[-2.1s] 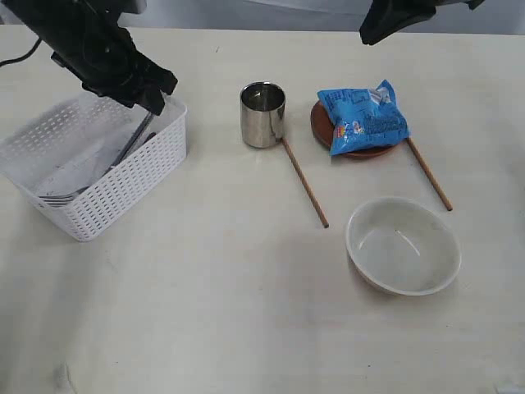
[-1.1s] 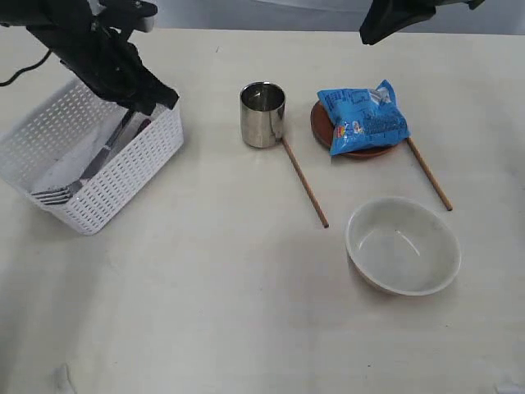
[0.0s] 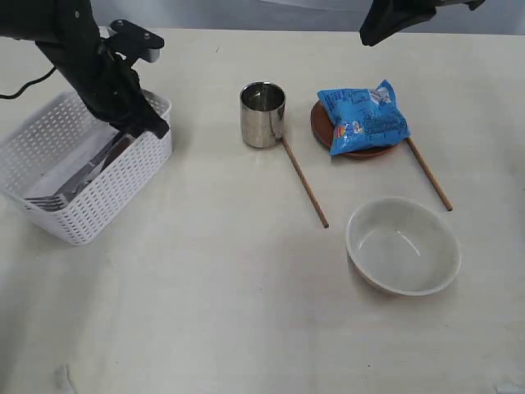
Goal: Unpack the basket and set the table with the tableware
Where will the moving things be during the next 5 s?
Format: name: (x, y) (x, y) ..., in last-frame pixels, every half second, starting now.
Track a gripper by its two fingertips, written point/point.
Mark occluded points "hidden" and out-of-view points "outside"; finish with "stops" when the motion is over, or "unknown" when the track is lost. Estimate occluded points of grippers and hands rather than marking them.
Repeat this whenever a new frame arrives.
white perforated plastic basket: (84, 164) (90, 168) (112, 171) (112, 171) (111, 171) (109, 171) (107, 171) (105, 172) stops
steel table knife: (94, 163) (101, 167) (136, 165) (136, 165) (136, 158) (134, 124) (133, 90) (139, 76) hidden hidden hidden
steel fork: (81, 188) (81, 192) (98, 190) (98, 190) (98, 191) (98, 196) (98, 202) (98, 205) stops
brown wooden spoon: (104, 170) (103, 172) hidden hidden hidden hidden (135, 184) (135, 184) hidden hidden hidden
robot's left gripper: (136, 129)/(142, 133) (156, 141)/(161, 144) (191, 144)/(194, 149) (191, 145)/(194, 149) (188, 143)/(191, 148) (174, 125)/(177, 130) (183, 53)/(187, 59) (250, 66)/(253, 72) (280, 154)/(274, 164) (267, 271)/(257, 275) (237, 297)/(227, 298)
robot's right gripper: (364, 41)/(364, 41) (313, 15)/(313, 15) (219, 91)/(219, 91) (184, 116)/(184, 116) (205, 129)/(205, 129) (212, 132)/(212, 132) (234, 66)/(234, 66) outside outside stops

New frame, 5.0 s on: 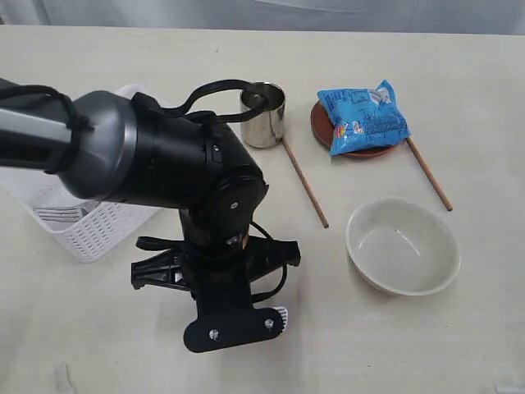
steel table knife: hidden hidden (218, 245) hidden (218, 245) (219, 245) (221, 244) (223, 244) (227, 241) stops
robot's left gripper: (235, 298)/(225, 300) (260, 290)/(221, 298) (259, 266)/(235, 286) (209, 222)/(230, 241) (223, 248)/(270, 244) (207, 280)/(253, 271) (223, 283)/(233, 280) (219, 283)/(248, 275) (222, 279)/(223, 279) (182, 256)/(205, 256) (109, 150)/(149, 152)

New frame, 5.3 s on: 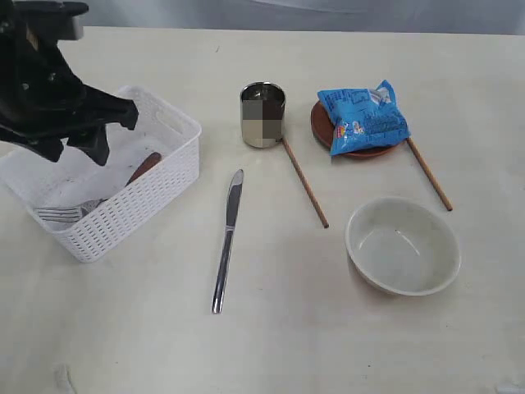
white perforated plastic basket: (102, 172) (102, 172) (103, 175) (103, 175) (103, 175) (103, 175) (102, 174) (99, 171) (83, 160) (79, 158) (95, 162)
steel fork: (94, 205) (94, 205) (98, 208) (98, 208) (98, 208) (98, 208) (97, 207) (95, 205) (81, 194) (78, 191) (115, 185)
brown wooden spoon: (130, 182) (130, 182) (132, 184) (133, 182) (134, 181) (134, 181) (133, 181) (132, 179) (110, 168) (105, 165) (122, 172)
robot's left gripper: (57, 156)/(105, 159) (101, 185)/(140, 189) (128, 194)/(147, 196) (134, 179)/(134, 179) (135, 155)/(148, 158) (131, 179)/(161, 187) (136, 178)/(138, 178) (118, 152)/(118, 152) (29, 129)/(29, 129) outside (17, 173)/(17, 173)

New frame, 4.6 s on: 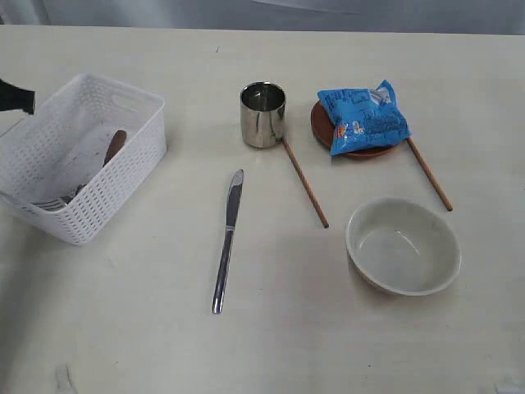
white perforated plastic basket: (79, 158) (99, 163) (99, 163) (99, 163) (99, 163) (99, 163) (100, 161) stops
steel fork: (78, 191) (125, 183) (125, 183) (125, 183) (125, 183) (124, 183) (118, 175) (105, 140) (104, 116) (130, 147) (130, 165)
brown wooden spoon: (105, 165) (126, 174) (126, 174) (126, 174) (126, 174) (126, 174) (128, 172) stops
robot's left gripper: outside (15, 164)/(15, 164) (53, 86)/(91, 78) (90, 152)/(131, 162) (117, 172)/(140, 182) (126, 182)/(133, 185) (123, 168)/(125, 168) (110, 134)/(111, 134) (94, 90)/(95, 90) (104, 47)/(104, 47) (96, 131)/(111, 136)

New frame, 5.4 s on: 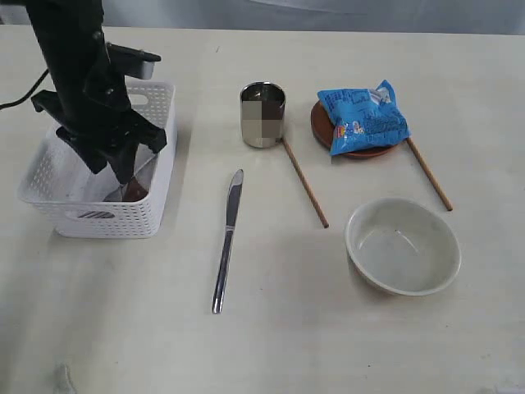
steel fork: (130, 180) (127, 166) (124, 148) (125, 108) (211, 93) (283, 182) (288, 250) (281, 258) (297, 263) stops
robot's left gripper: (97, 169)/(125, 179) (104, 188)/(131, 196) (120, 194)/(123, 195) (108, 132)/(111, 133) (213, 91)/(213, 94) (284, 167)/(281, 169) (286, 214)/(283, 215) (282, 227)/(279, 228) (314, 219)/(276, 234) (290, 198)/(277, 220) (241, 91)/(241, 91)
robot's right gripper: outside outside outside outside outside outside outside outside outside outside (397, 114)/(405, 113)

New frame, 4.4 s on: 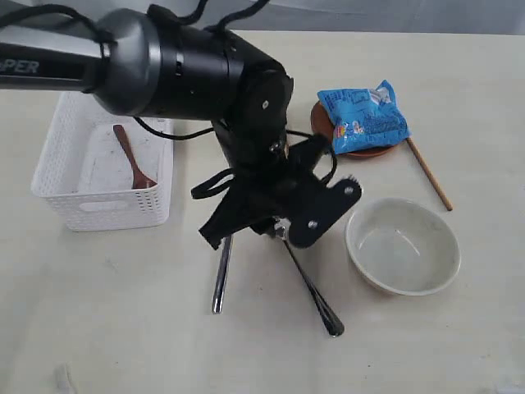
steel fork: (297, 263) (297, 263) (297, 263) (297, 263) (297, 263) (297, 263) (293, 260) (275, 243) (256, 231) (250, 236) (244, 242)
robot's left gripper: (295, 212)/(274, 232) (249, 131)/(249, 131) outside outside stops
robot's right gripper: outside (422, 60)/(422, 60) (303, 251)/(340, 234) (279, 272)/(314, 257) (275, 271)/(307, 256) (270, 269)/(300, 254) (279, 269)/(295, 261) (259, 230)/(263, 229) (250, 229)/(253, 229) (242, 233)/(245, 233) (240, 240)/(243, 240)

